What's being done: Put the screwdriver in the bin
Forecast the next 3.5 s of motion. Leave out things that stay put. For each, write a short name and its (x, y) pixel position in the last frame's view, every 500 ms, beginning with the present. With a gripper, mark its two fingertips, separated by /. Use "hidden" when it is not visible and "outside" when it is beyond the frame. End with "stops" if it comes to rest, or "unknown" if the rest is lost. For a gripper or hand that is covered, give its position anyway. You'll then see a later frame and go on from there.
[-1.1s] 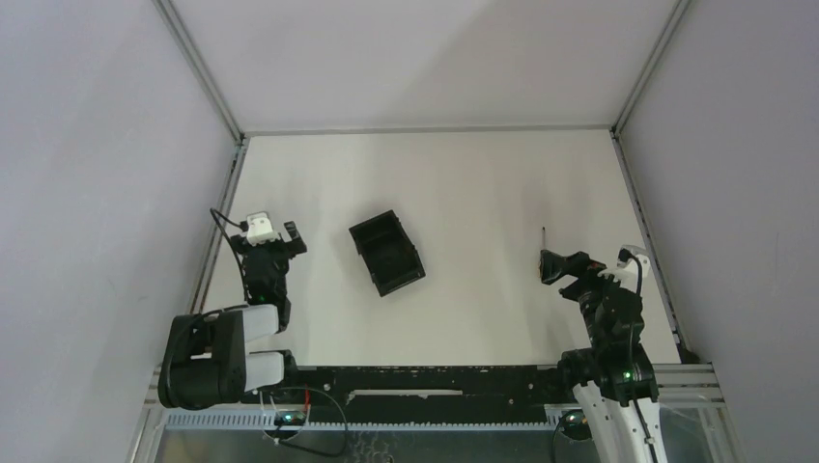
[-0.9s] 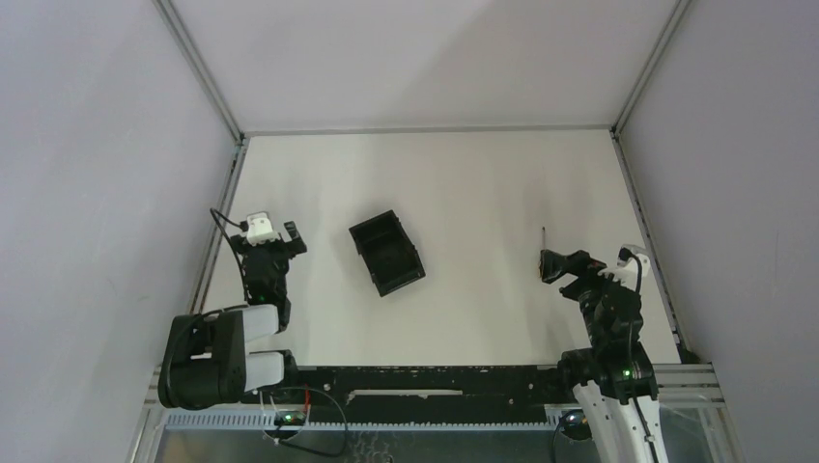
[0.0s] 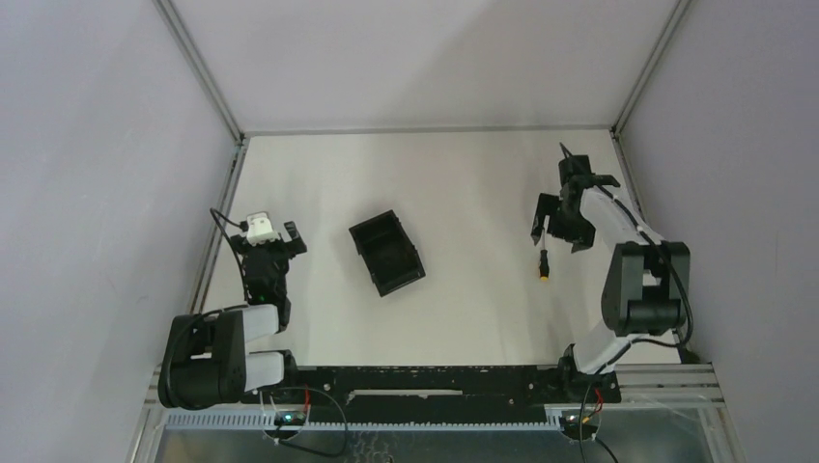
black and yellow screwdriver: (544, 255) (548, 246) (546, 226) (502, 223) (424, 243) (390, 253) stops
right gripper: (535, 243)/(572, 251) (539, 253)/(557, 256) (541, 234)/(551, 234) (498, 231)/(507, 229) (423, 249)/(430, 244) (389, 258)/(397, 252) (383, 262)/(402, 250) (435, 230)/(461, 224)

